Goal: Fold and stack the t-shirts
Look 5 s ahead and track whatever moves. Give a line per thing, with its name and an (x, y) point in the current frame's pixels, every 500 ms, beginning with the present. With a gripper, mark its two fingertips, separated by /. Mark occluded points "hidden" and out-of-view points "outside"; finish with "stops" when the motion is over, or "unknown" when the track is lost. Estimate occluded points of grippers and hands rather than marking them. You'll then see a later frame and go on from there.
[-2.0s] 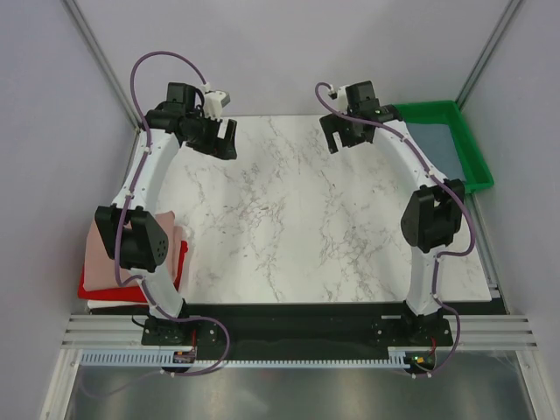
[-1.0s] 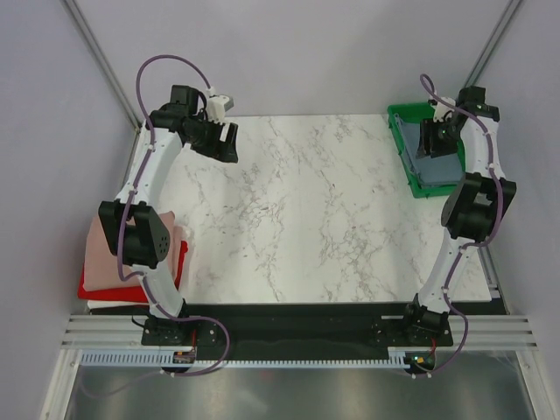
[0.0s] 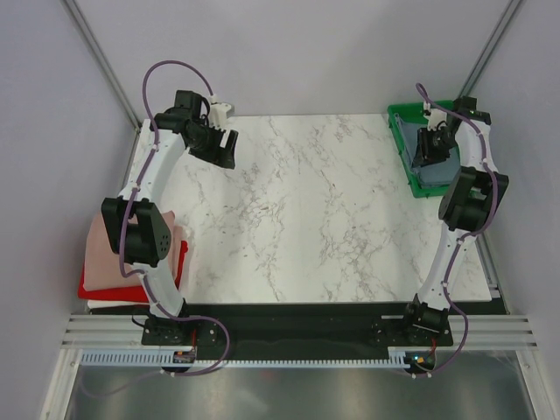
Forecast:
blue-grey t-shirt: (433, 154) (404, 153) (371, 151) (329, 149) (316, 153) (303, 156) (297, 157) (297, 157) (297, 157) (294, 164) (292, 169)
robot's left gripper: (214, 158)/(234, 166) (213, 159)/(233, 168) (213, 159)/(234, 168) (214, 165)/(235, 173) (210, 164)/(231, 173) (221, 168)/(241, 177) (268, 162)/(283, 173) (294, 163)/(310, 179) (289, 162)/(306, 178) (220, 172)/(241, 185) (219, 171)/(240, 183)
robot's right gripper: (413, 165)/(420, 165) (419, 156)/(419, 156) (406, 91)/(406, 91) (359, 54)/(359, 54) (336, 93)/(336, 93) (315, 100)/(315, 100) (304, 97)/(304, 97) (307, 97)/(307, 97) (308, 99)/(308, 99) (270, 127)/(276, 121) (316, 136)/(324, 131)

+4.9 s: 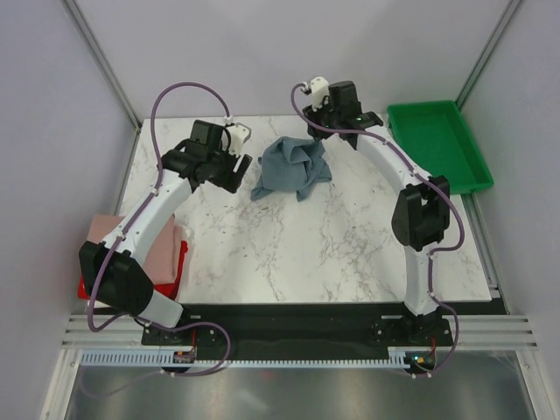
blue-grey t-shirt: (292, 168) (291, 170) (291, 170) (294, 164) (300, 153) (295, 174) (296, 180) (293, 179) (271, 168) (267, 177) (285, 205)
robot's left gripper: (218, 171)/(240, 183) (222, 168)/(243, 180) (223, 168)/(244, 180) (224, 166)/(244, 178) (202, 139)/(226, 150) (214, 163)/(233, 173) (233, 184)/(250, 194) (244, 174)/(249, 177) (218, 143)/(218, 143) (199, 141)/(199, 141) (237, 159)/(237, 159)
robot's right gripper: (307, 133)/(315, 127) (318, 172)/(325, 166) (323, 175)/(328, 171) (328, 167)/(328, 167) (300, 98)/(300, 98) (310, 98)/(310, 98) (331, 112)/(331, 112) (330, 113)/(330, 113) (345, 118)/(345, 118) (361, 135)/(361, 135) (356, 163)/(356, 163)

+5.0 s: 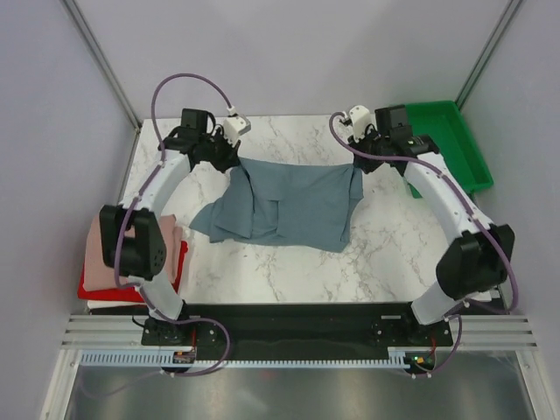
robot's left gripper: (239, 162)/(239, 162) (220, 134)/(235, 144) (225, 177)/(239, 186) (229, 184)/(242, 192) (227, 184)/(240, 193) (226, 183)/(240, 192) (220, 187)/(236, 197) (216, 210)/(226, 216) (246, 223)/(255, 233) stops
robot's right gripper: (355, 163)/(355, 163) (354, 151)/(361, 146) (350, 235)/(351, 225) (338, 239)/(337, 230) (335, 245)/(334, 237) (335, 239)/(335, 237) (331, 211)/(331, 211) (327, 184)/(327, 184) (331, 181)/(331, 181) (335, 179)/(335, 179) (335, 177)/(335, 177)

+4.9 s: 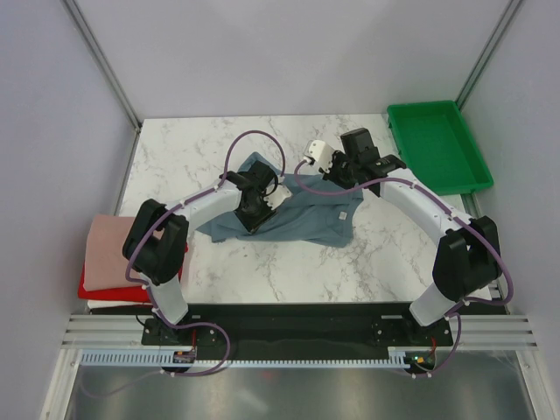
blue-grey t-shirt: (282, 206) (284, 206) (284, 206) (285, 205) (285, 203) (283, 203) (283, 203) (283, 203) (283, 203) (290, 193) (299, 177)
robot's left gripper: (248, 224)/(254, 232) (253, 227)/(257, 234) (252, 227)/(256, 234) (252, 227)/(255, 232) (248, 222)/(253, 229) (245, 215)/(250, 220) (246, 219)/(249, 223) (246, 222)/(249, 225) (247, 222)/(248, 223) (239, 201)/(239, 201) (200, 134)/(200, 134)
robot's right gripper: (335, 177)/(335, 177) (335, 178)/(335, 178) (335, 178)/(335, 178) (335, 179)/(335, 179) (336, 180)/(336, 180) (335, 180)/(335, 180) (335, 182)/(335, 182) (334, 181)/(334, 181) (334, 181)/(334, 181) (353, 150)/(353, 150) (399, 81)/(399, 81)

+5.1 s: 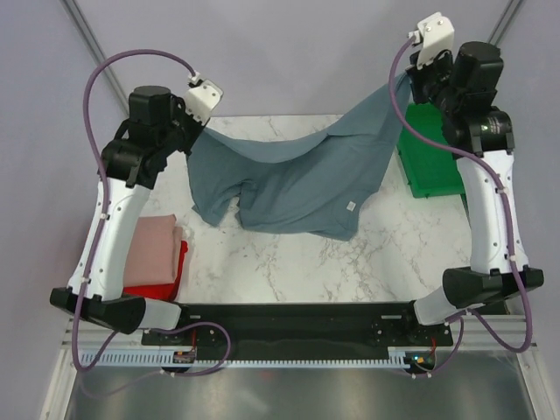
blue-grey t-shirt: (299, 172) (308, 178) (313, 197) (310, 221) (307, 240) (300, 234) (298, 211) (297, 202) (297, 196) stops
robot's left gripper: (194, 127)/(194, 127) (143, 131)/(143, 131) (82, 141)/(82, 141) (114, 86)/(114, 86) (214, 149)/(214, 149) (224, 148)/(224, 148) (221, 125)/(221, 125) (218, 117)/(218, 117) (214, 99)/(214, 99) (212, 102)/(212, 102) (220, 131)/(220, 131)
robot's right gripper: (412, 70)/(412, 70) (511, 61)/(511, 61) outside outside (399, 103)/(399, 103) (367, 109)/(367, 109) (365, 79)/(365, 79) (367, 67)/(367, 67) (367, 63)/(367, 63) (367, 59)/(367, 59) (364, 91)/(364, 91)

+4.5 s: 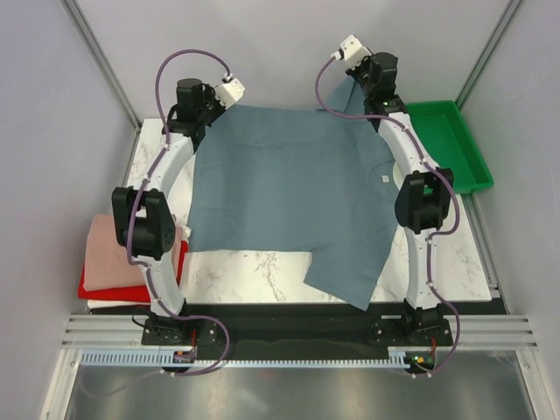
blue-grey t-shirt: (297, 190) (298, 194) (299, 198) (299, 204) (299, 207) stops
robot's left gripper: (213, 103)/(213, 103) (220, 133)/(220, 133) (209, 135)/(209, 135) (205, 138)/(205, 138) (205, 141)/(205, 141) (205, 150)/(205, 150) (204, 159)/(204, 159) (203, 165)/(203, 165) (193, 155)/(199, 162) (197, 149)/(208, 158) (189, 141)/(205, 146)
robot's right gripper: (368, 60)/(368, 60) (364, 92)/(364, 92) (374, 99)/(374, 99) (388, 121)/(388, 121) (388, 132)/(388, 132) (387, 144)/(387, 144) (385, 156)/(385, 156) (382, 165)/(382, 165) (380, 165)/(383, 162) (371, 159)/(377, 156) (381, 148)/(388, 144)

